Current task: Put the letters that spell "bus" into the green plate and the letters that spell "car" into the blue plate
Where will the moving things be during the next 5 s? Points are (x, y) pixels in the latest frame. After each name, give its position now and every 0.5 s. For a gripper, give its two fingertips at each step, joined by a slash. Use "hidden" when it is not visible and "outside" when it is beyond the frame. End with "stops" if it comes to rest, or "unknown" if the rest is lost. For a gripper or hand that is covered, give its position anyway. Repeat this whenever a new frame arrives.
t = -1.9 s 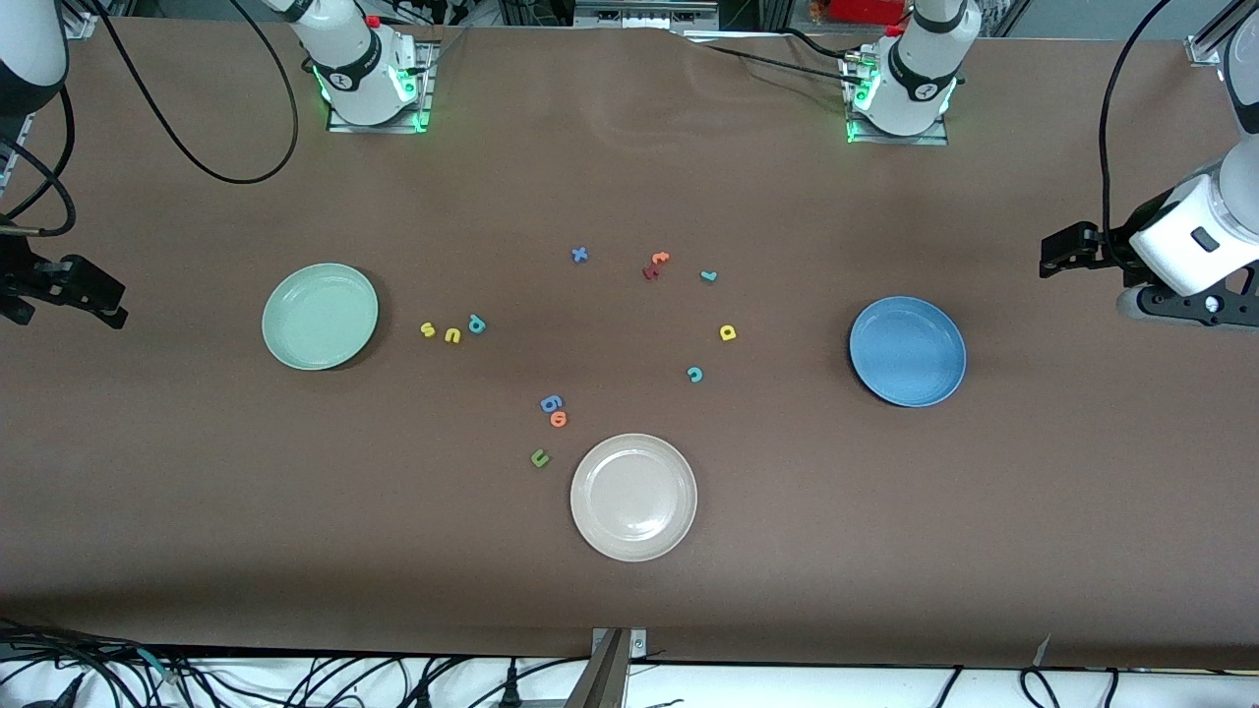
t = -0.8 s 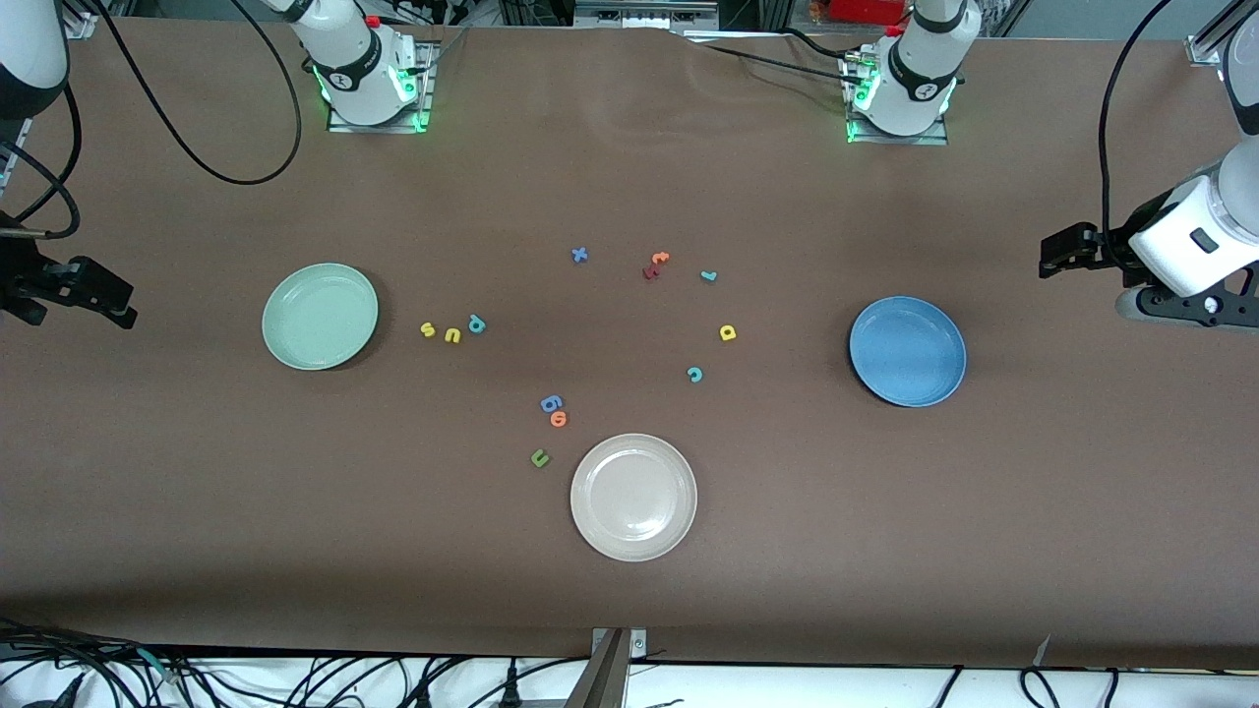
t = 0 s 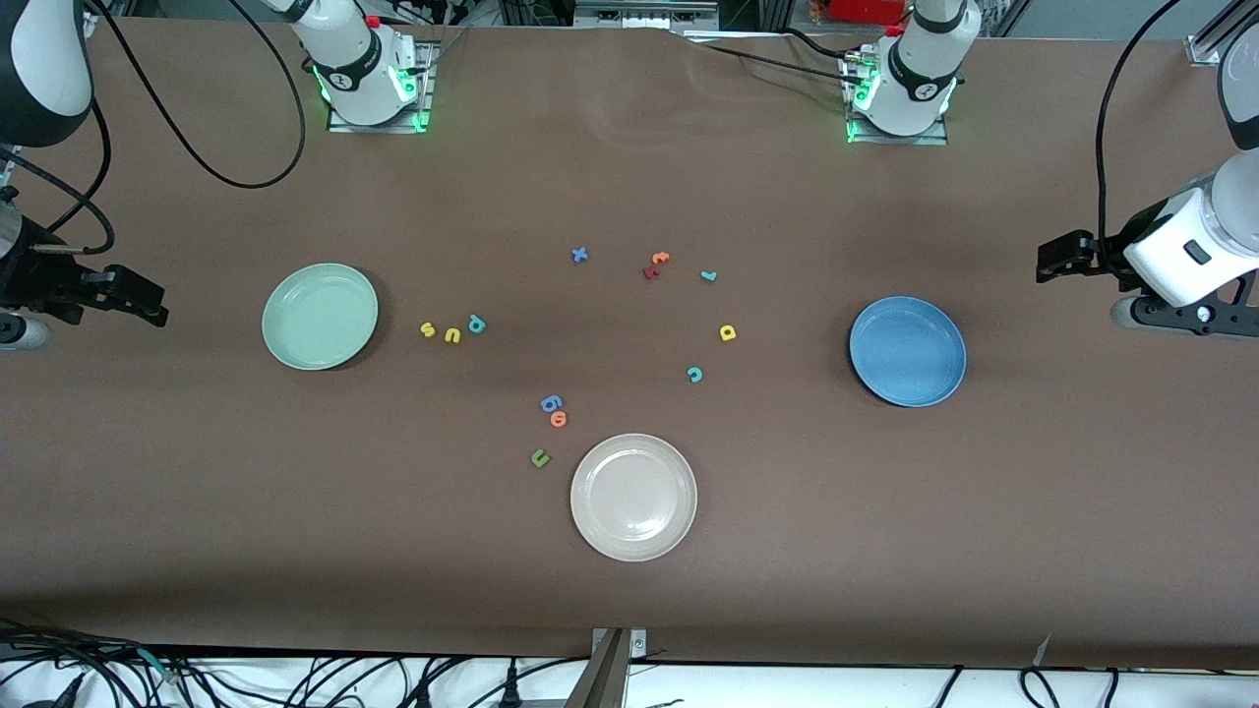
robot's left gripper: (1039, 272)/(1113, 279) (1007, 282)/(1074, 290) (1034, 241)/(1108, 251) (1082, 257)/(1160, 259) (1077, 273)/(1156, 276) (1075, 280)/(1152, 283) (1072, 280)/(1150, 284) (1055, 274)/(1132, 281) stops
robot's right gripper: (85, 318)/(162, 320) (91, 312)/(167, 313) (99, 309)/(175, 309) (119, 310)/(195, 307) stops

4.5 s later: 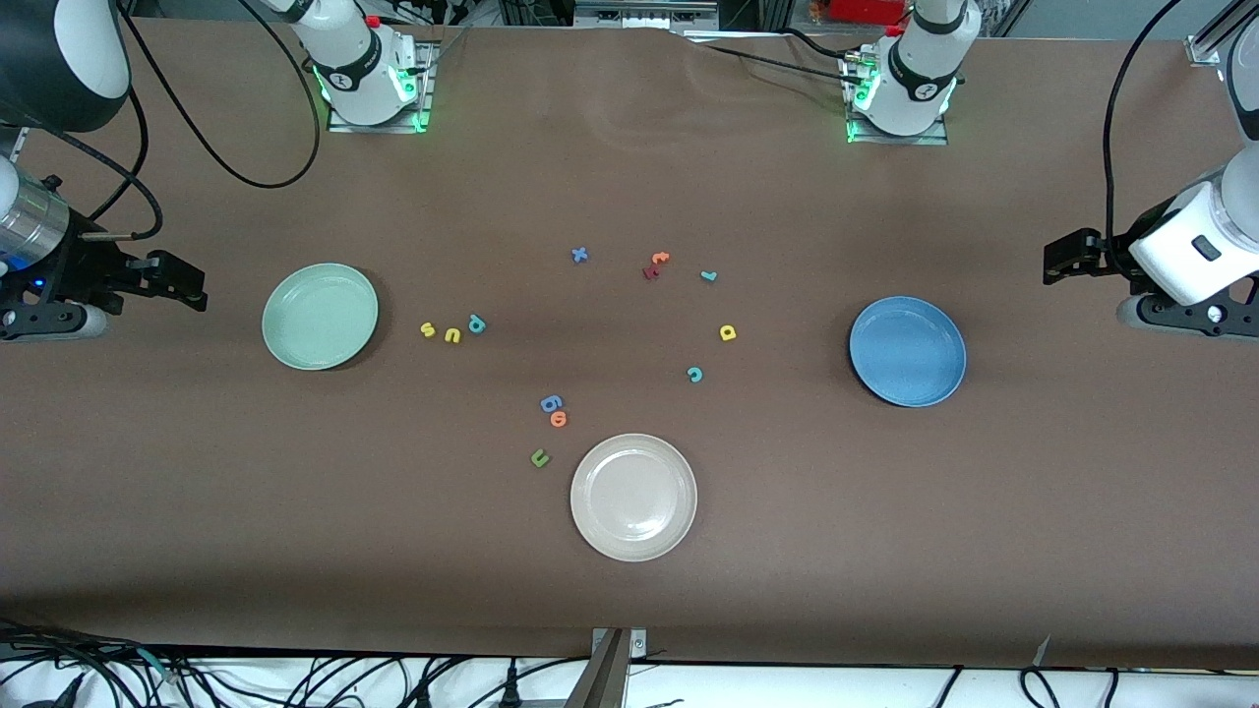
robot's left gripper: (1047, 274)/(1124, 282) (1047, 274)/(1124, 282) (1047, 273)/(1125, 281) (1046, 268)/(1124, 277) (1042, 266)/(1120, 276) (1041, 267)/(1119, 276) (1039, 266)/(1118, 276) (1035, 265)/(1113, 276) (1022, 269)/(1098, 281) (883, 307)/(948, 318) (761, 293)/(819, 301)
robot's right gripper: (124, 308)/(201, 305) (125, 307)/(201, 304) (125, 307)/(202, 303) (125, 307)/(202, 303) (128, 307)/(205, 304) (155, 320)/(229, 315) (207, 325)/(279, 323) (255, 316)/(323, 312) (323, 319)/(383, 314) (365, 314)/(417, 311) (395, 315)/(444, 307)

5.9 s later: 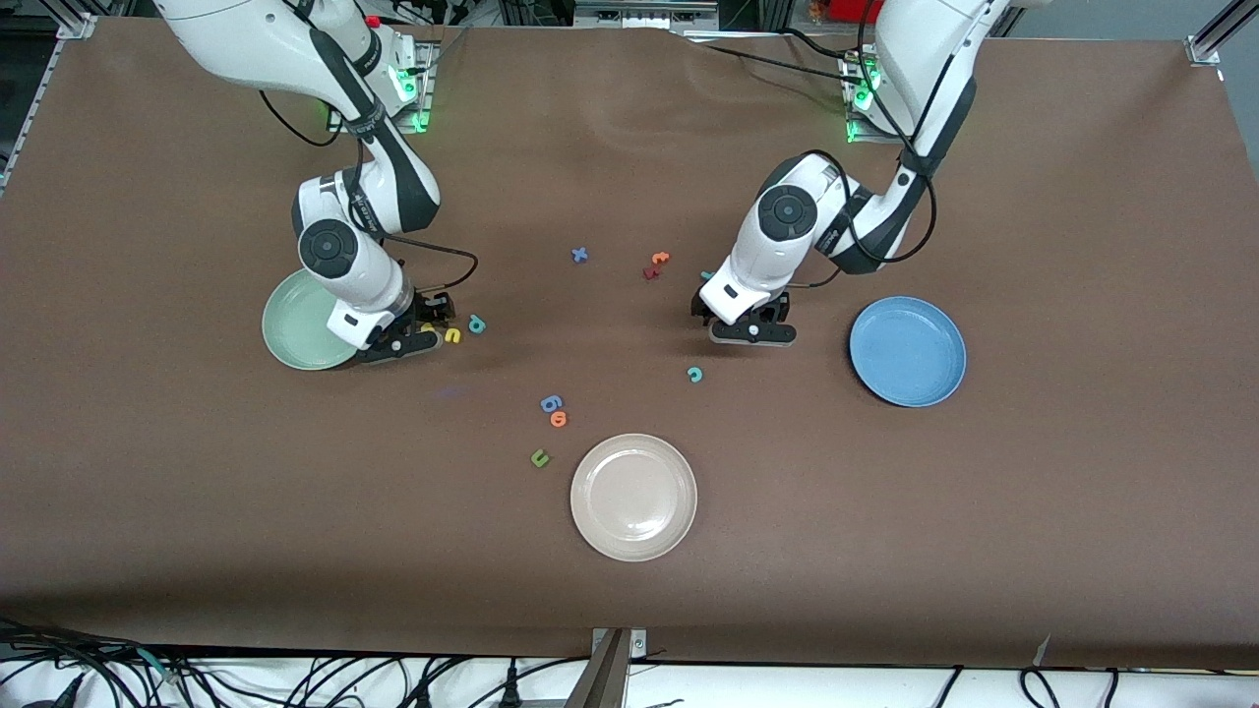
yellow letter s: (427, 328) hidden hidden hidden hidden hidden (296, 326) stops
robot's left gripper: (703, 318)/(753, 320) (698, 324)/(745, 326) (701, 324)/(744, 326) (707, 327)/(736, 328) (711, 328)/(731, 329) (714, 329)/(730, 330) (724, 331)/(740, 331) (772, 344)/(789, 345) (865, 370)/(882, 375) (886, 361)/(909, 371) (803, 343)/(854, 359)
robot's right gripper: (405, 331)/(444, 322) (415, 330)/(438, 325) (418, 330)/(434, 326) (420, 332)/(431, 329) (370, 332)/(383, 330) (290, 328)/(303, 329) (287, 316)/(300, 317) (269, 317)/(312, 319) (293, 330)/(348, 332) (380, 326)/(434, 331) (430, 335)/(480, 337)

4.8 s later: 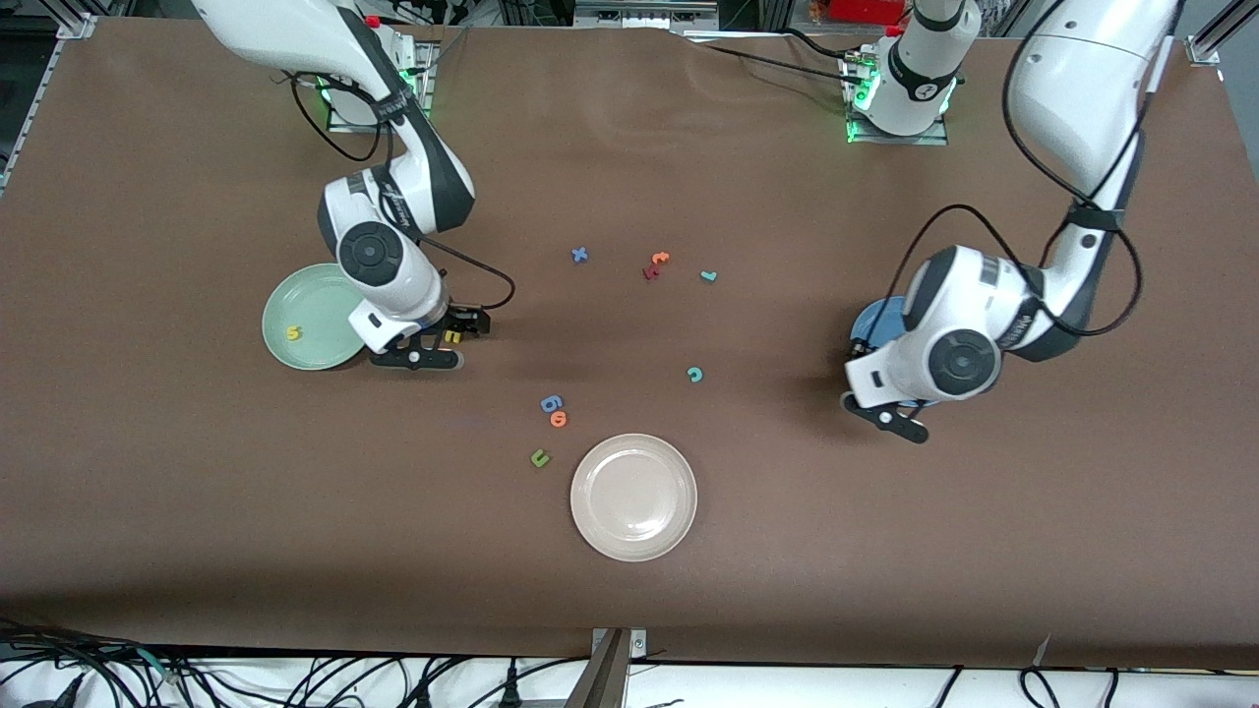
yellow letter u: (452, 334) hidden (452, 334) hidden hidden hidden hidden hidden hidden hidden (315, 319)
robot's left gripper: (855, 352)/(898, 371) (745, 342)/(797, 351) (679, 349)/(729, 345) (666, 365)/(714, 354) (673, 373)/(715, 363) (680, 369)/(709, 362) (680, 366)/(704, 361) stops
robot's right gripper: (423, 330)/(475, 332) (434, 338)/(476, 340) (432, 338)/(470, 339) (434, 340)/(462, 341) (442, 341)/(455, 341) (365, 337)/(380, 339) (305, 310)/(320, 311) (300, 309)/(316, 308) (288, 315)/(339, 312) (372, 309)/(424, 312) (420, 312)/(468, 319)

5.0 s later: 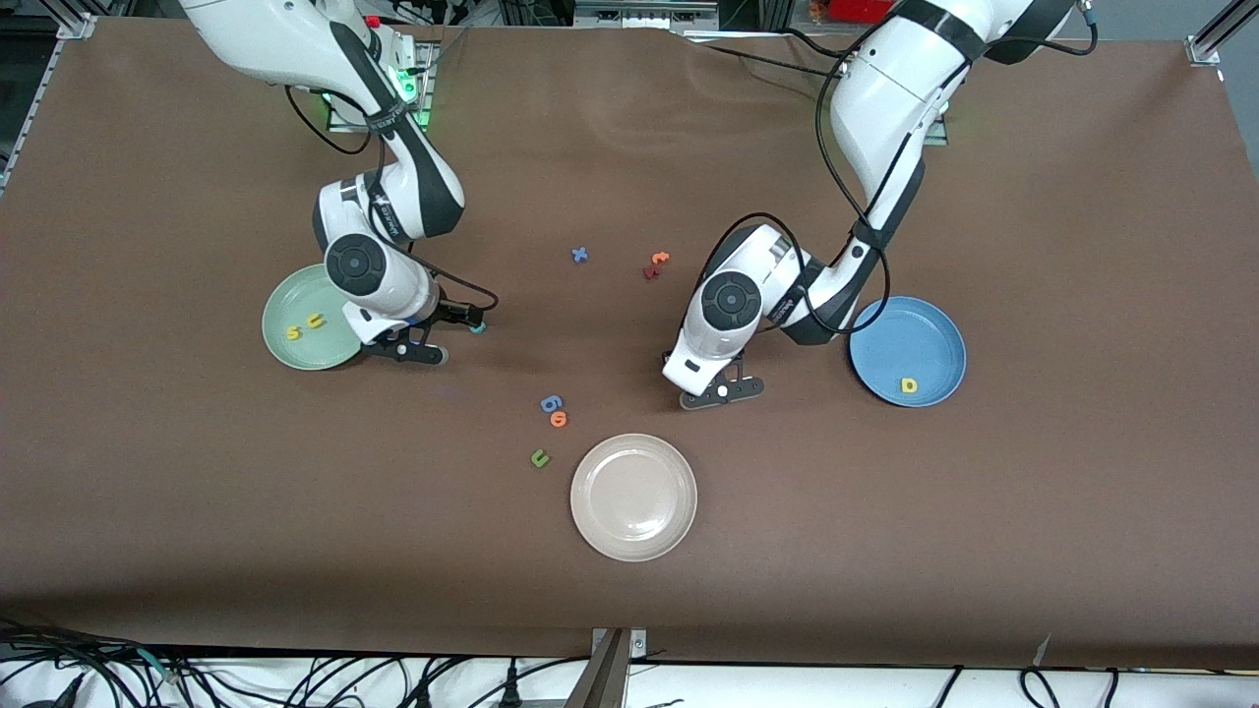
teal letter b: (476, 323) (476, 323) hidden hidden hidden hidden hidden hidden (338, 313) stops
robot's right gripper: (422, 312)/(470, 320) (448, 313)/(492, 323) (464, 319)/(482, 324) (462, 320)/(477, 323) (395, 314)/(412, 318) (322, 306)/(339, 309) (319, 304)/(346, 307) (279, 308)/(334, 314) (219, 311)/(285, 316) (201, 312)/(269, 317) (200, 314)/(268, 319)

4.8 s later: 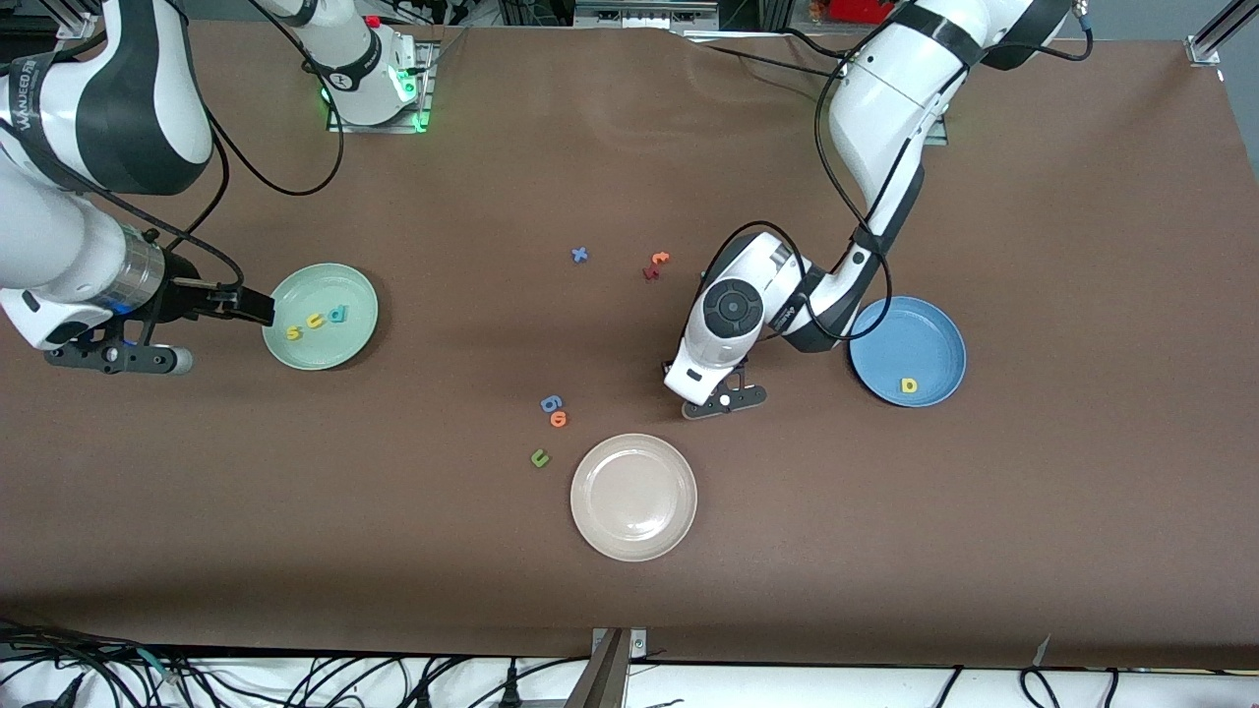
robot's left gripper: (685, 375)/(704, 370) (687, 374)/(702, 371) (688, 375)/(702, 371) (711, 375)/(726, 372) (784, 371)/(799, 370) (857, 358)/(874, 361) (899, 348)/(917, 355) (838, 335)/(885, 350) (736, 321)/(788, 331) (704, 300)/(753, 298) (687, 278)/(733, 266)

